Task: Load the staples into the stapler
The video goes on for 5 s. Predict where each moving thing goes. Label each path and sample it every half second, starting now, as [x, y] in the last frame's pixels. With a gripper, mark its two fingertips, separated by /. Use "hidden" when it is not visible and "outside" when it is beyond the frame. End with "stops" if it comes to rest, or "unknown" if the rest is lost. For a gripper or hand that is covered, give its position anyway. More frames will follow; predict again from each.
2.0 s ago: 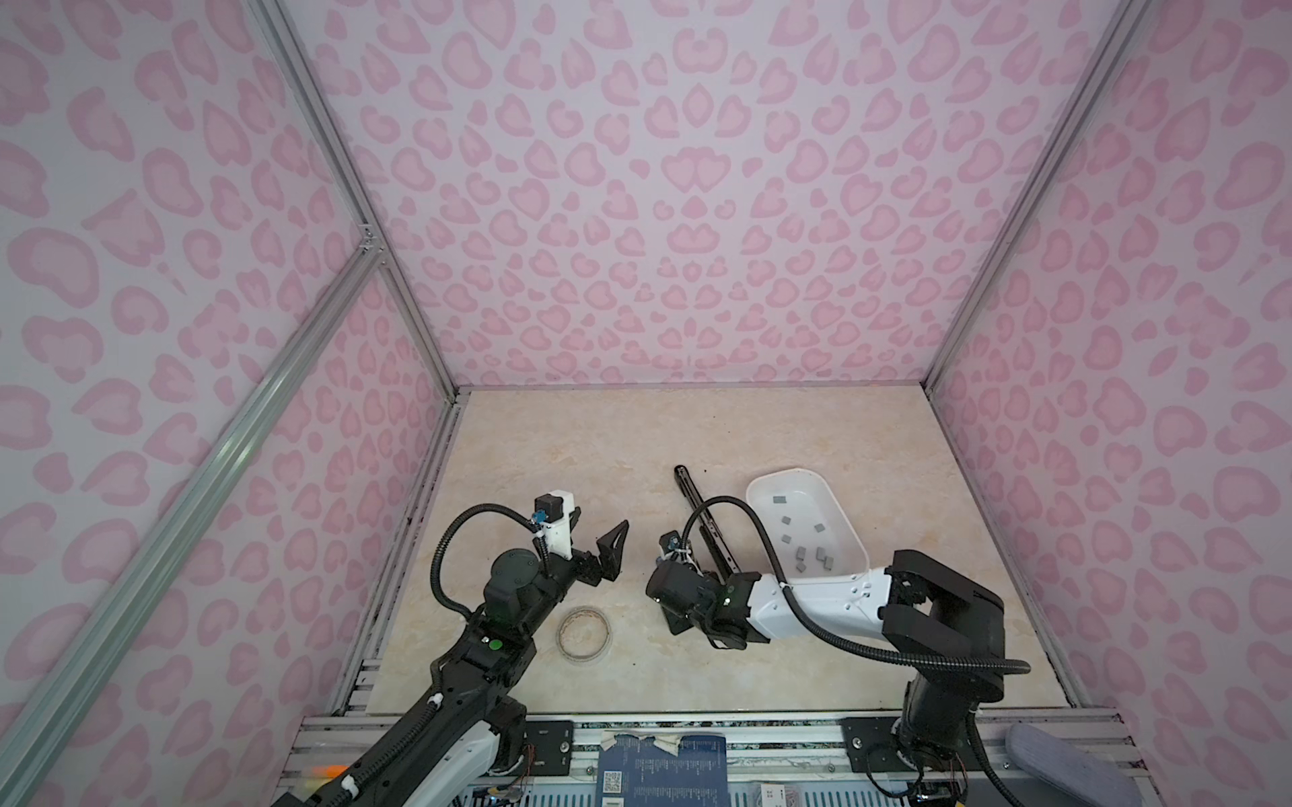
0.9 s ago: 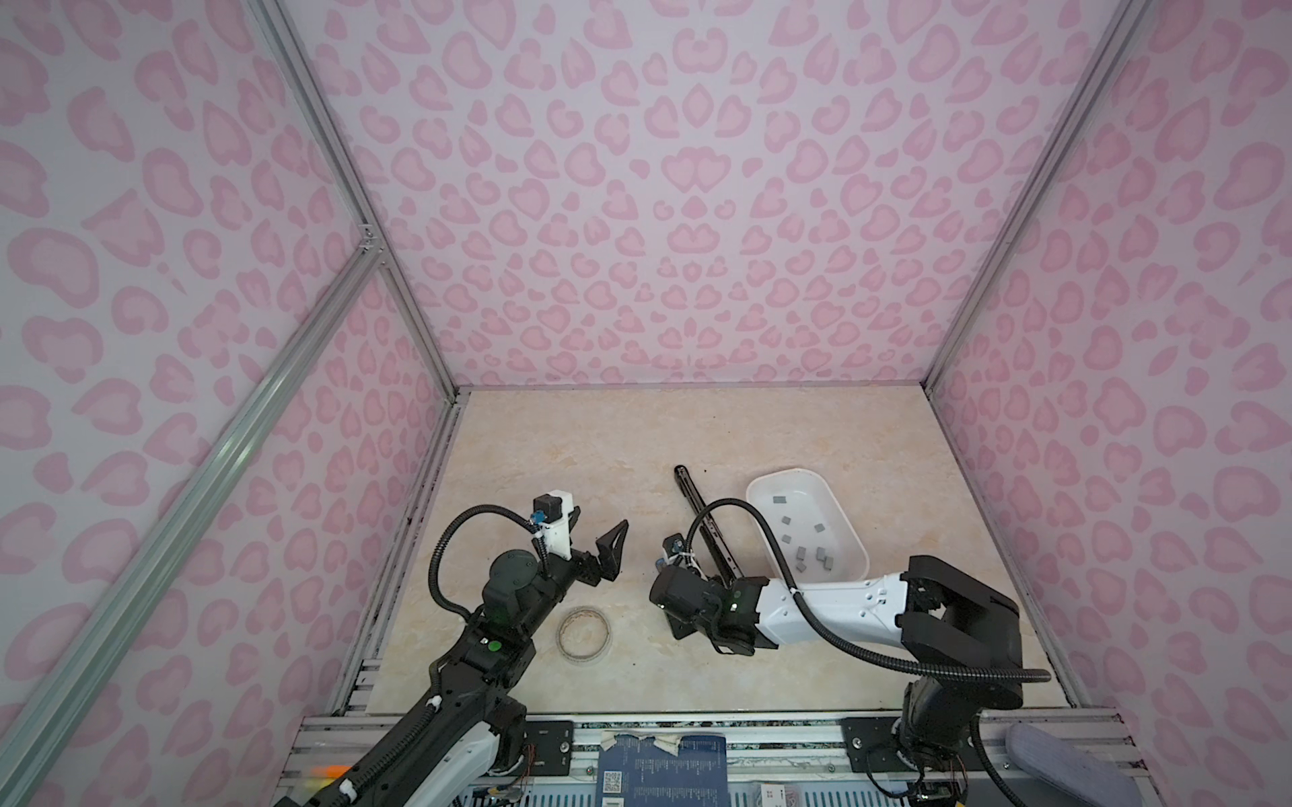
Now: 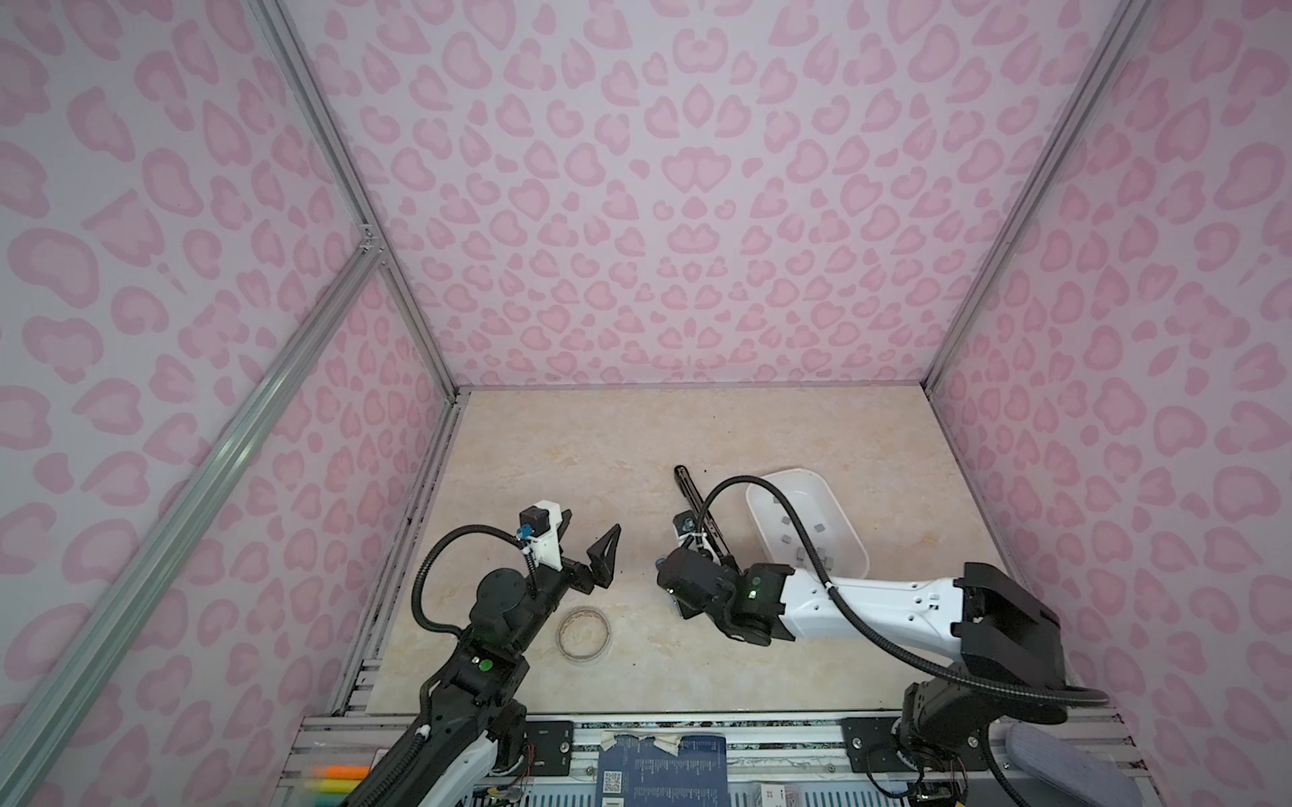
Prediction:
robot's left gripper: [570, 512]/[617, 527] [550, 499]/[602, 505] [571, 426]/[626, 433] [573, 405]/[628, 414] [565, 405]/[620, 413] [559, 407]/[614, 416] [556, 411]/[612, 420] [567, 417]/[621, 429] [593, 429]/[641, 448] stops
robot's right gripper: [687, 567]/[696, 563] [800, 506]/[811, 506] [792, 506]/[804, 506] [786, 527]/[797, 526] [783, 546]/[794, 545] [787, 541]/[798, 540] [787, 538]/[800, 537] [783, 537]/[797, 535] [784, 530]/[797, 529] stops

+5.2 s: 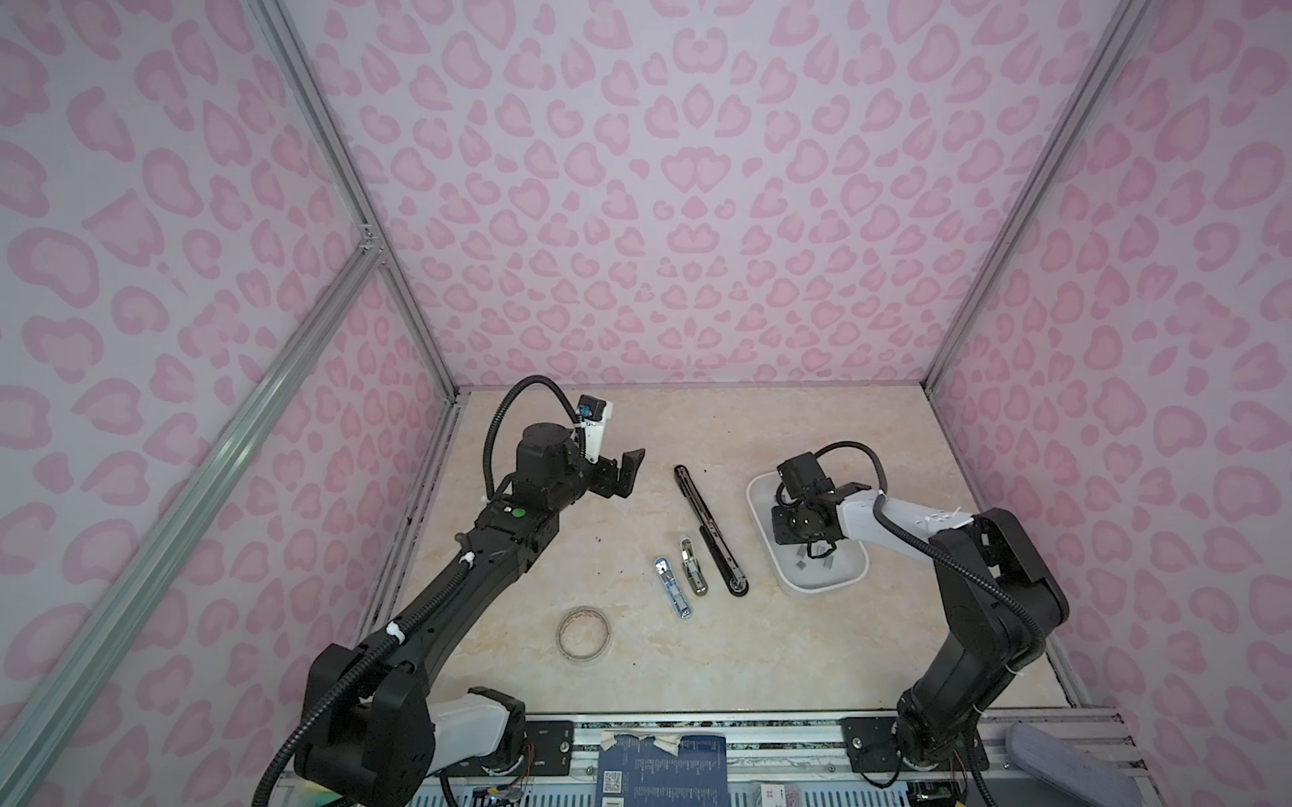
robot's left gripper: [597, 433]/[643, 452] [592, 477]/[635, 486] [590, 516]/[632, 514] [586, 515]/[627, 513] [580, 515]/[621, 515] [578, 531]/[619, 530] [573, 529]/[616, 530] [573, 523]/[617, 525] stops
robot's right gripper: [785, 529]/[790, 529] [792, 509]/[797, 508] [747, 537]/[751, 535] [718, 564]/[722, 563] [713, 561]/[717, 560] [724, 583]/[729, 581] [707, 575]/[711, 573] [700, 574]/[704, 573] stops

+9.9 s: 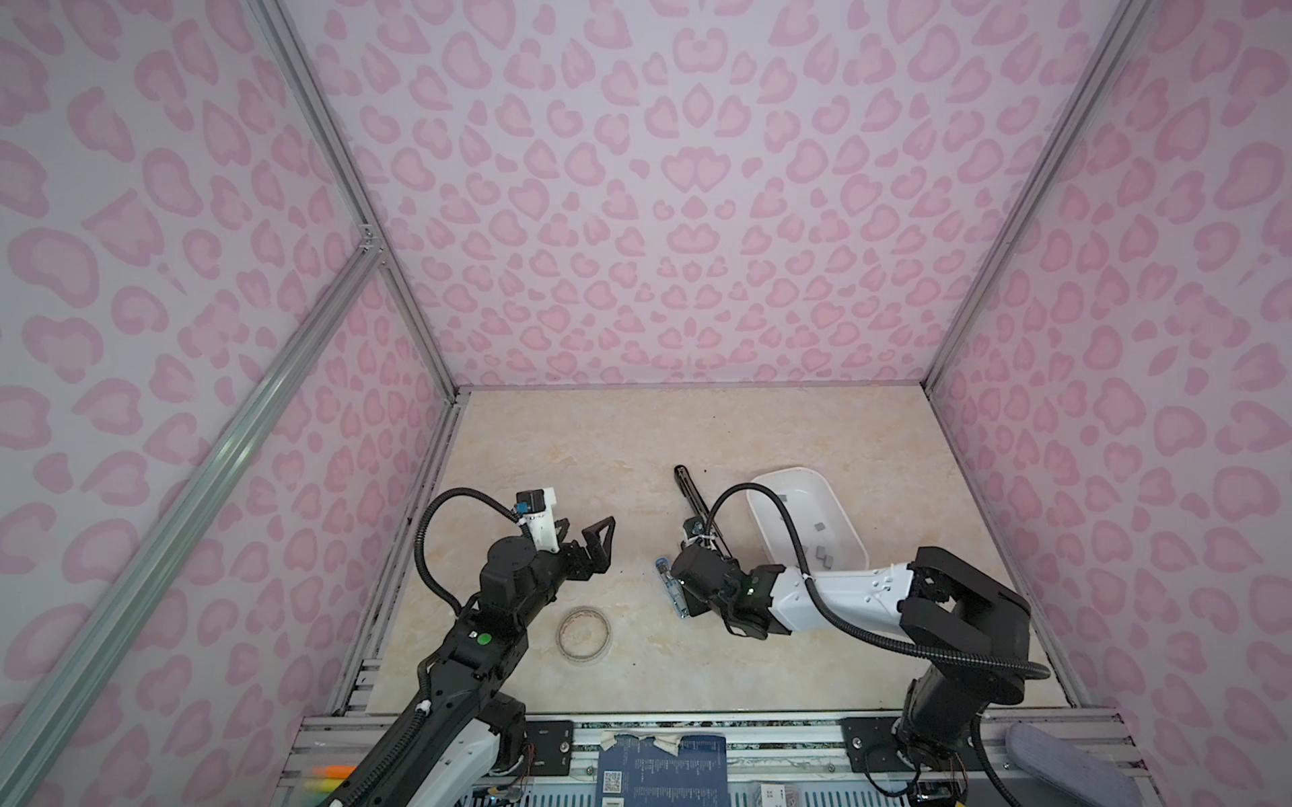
robot's left gripper: [568, 521]/[612, 520] [568, 521]/[612, 520] [568, 521]/[612, 520] [568, 521]/[612, 520] [567, 520]/[611, 519] [550, 492]/[591, 475] [524, 505]/[560, 476] [527, 524]/[566, 495] [538, 511]/[584, 491] stops

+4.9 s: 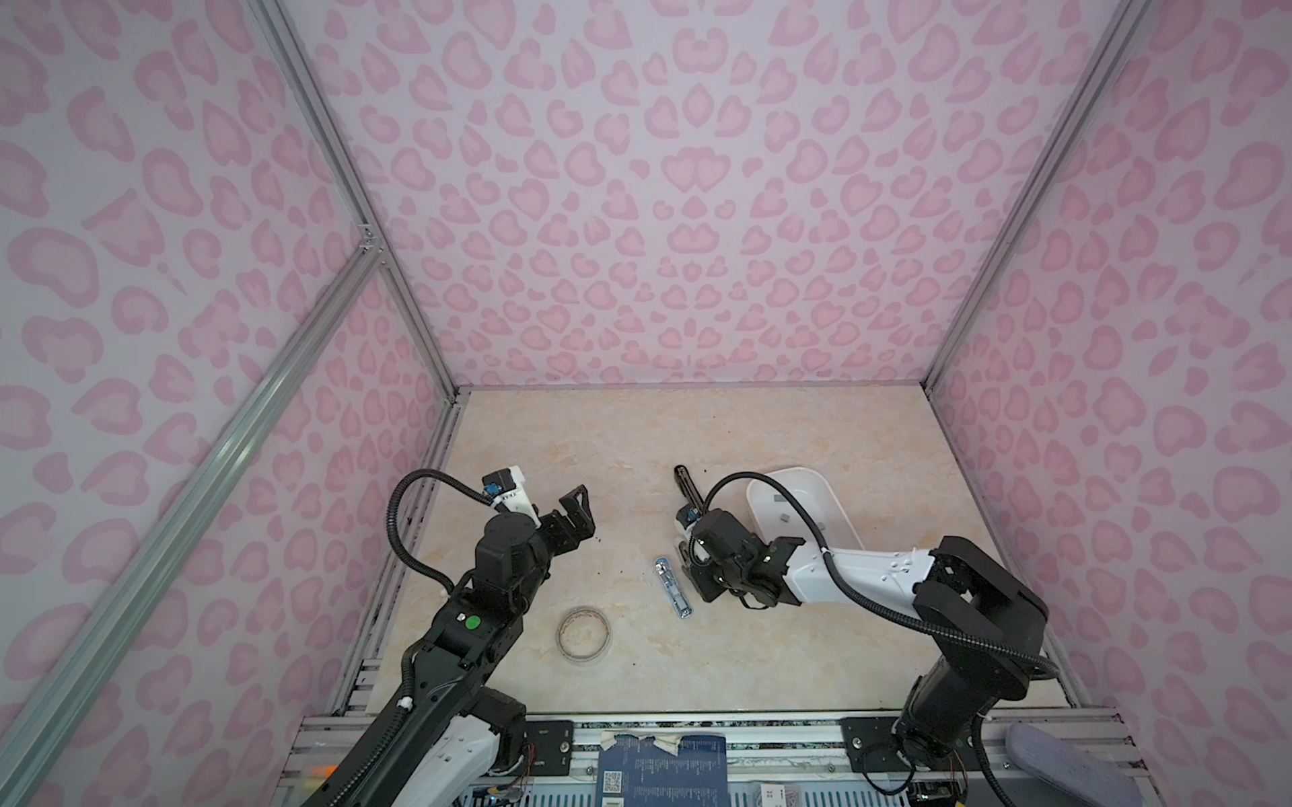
robot's left gripper: [537, 506]/[583, 488] [536, 507]/[583, 489] [537, 507]/[583, 490] [536, 507]/[582, 489] [535, 507]/[582, 489] [535, 507]/[582, 490] [535, 507]/[581, 490] [534, 508]/[581, 490] [543, 509]/[590, 494] [590, 523]/[634, 515] [607, 541]/[648, 536]
robot's right gripper: [693, 567]/[696, 565] [693, 569]/[696, 566] [693, 569]/[696, 567] [694, 571]/[697, 569] [694, 574]/[697, 572] [696, 579]/[702, 575] [700, 577]/[708, 571] [699, 577]/[705, 573] [701, 570]/[708, 565] [687, 604]/[699, 593] [673, 624]/[689, 610]

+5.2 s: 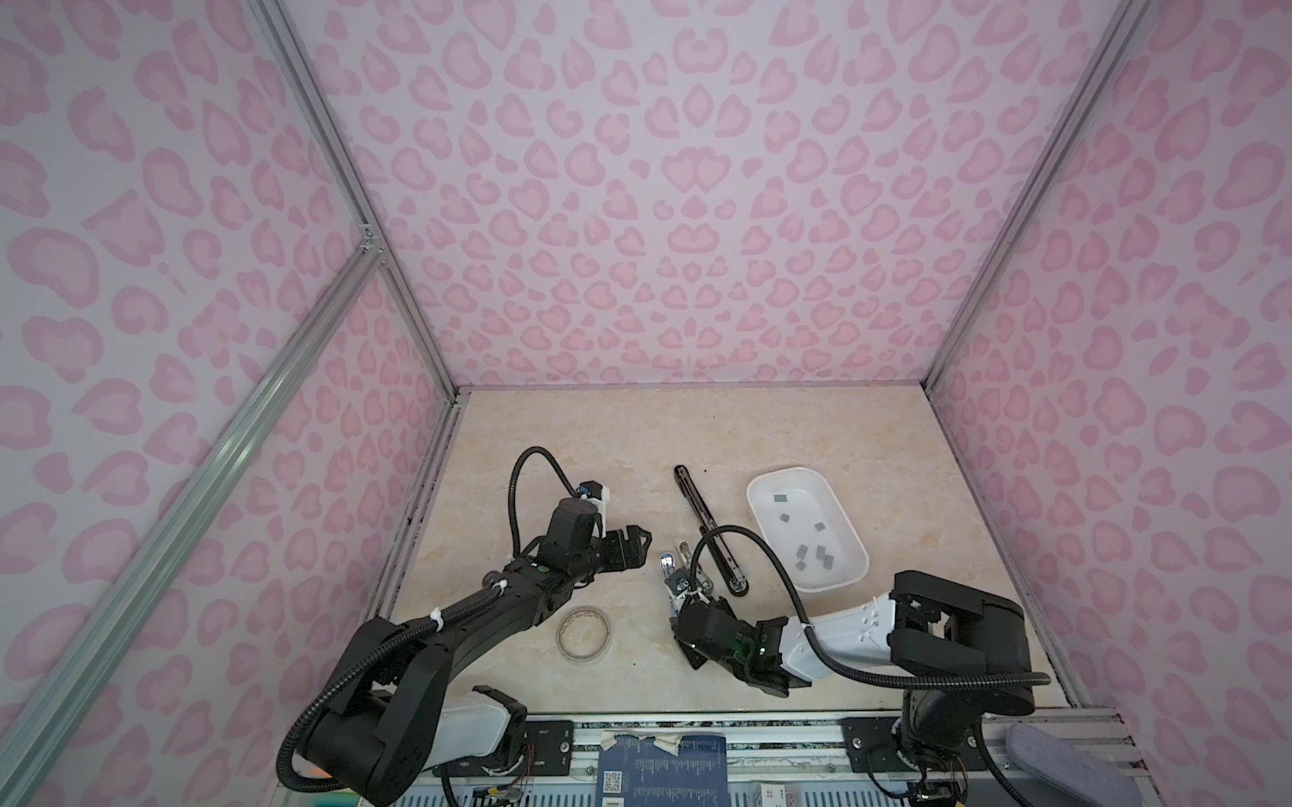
robot's left gripper: [610, 541]/[650, 538] [611, 536]/[651, 534] [609, 533]/[644, 528] [630, 540]/[653, 534] [643, 537]/[660, 533] [653, 537]/[666, 535] [655, 542]/[667, 540] [652, 551]/[665, 550] [642, 545]/[656, 543] stops
robot's right gripper: [673, 621]/[691, 606] [670, 607]/[680, 599] [672, 608]/[682, 600] [665, 595]/[675, 588] [662, 588]/[672, 581] [661, 581]/[671, 575] [660, 579]/[670, 573] [661, 574]/[665, 571] [664, 584]/[676, 575] [657, 568]/[663, 564] [655, 567]/[660, 564]

